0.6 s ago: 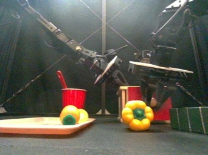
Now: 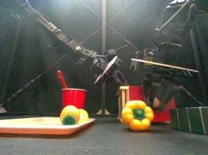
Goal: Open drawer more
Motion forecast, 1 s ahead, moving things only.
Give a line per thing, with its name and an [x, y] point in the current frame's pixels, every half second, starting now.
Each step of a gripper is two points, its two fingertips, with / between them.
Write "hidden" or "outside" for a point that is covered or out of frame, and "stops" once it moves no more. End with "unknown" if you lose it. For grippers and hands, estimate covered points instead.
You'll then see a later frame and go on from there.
right gripper: [150, 109]/[158, 111] [154, 110]/[163, 111] [149, 109]/[165, 110]

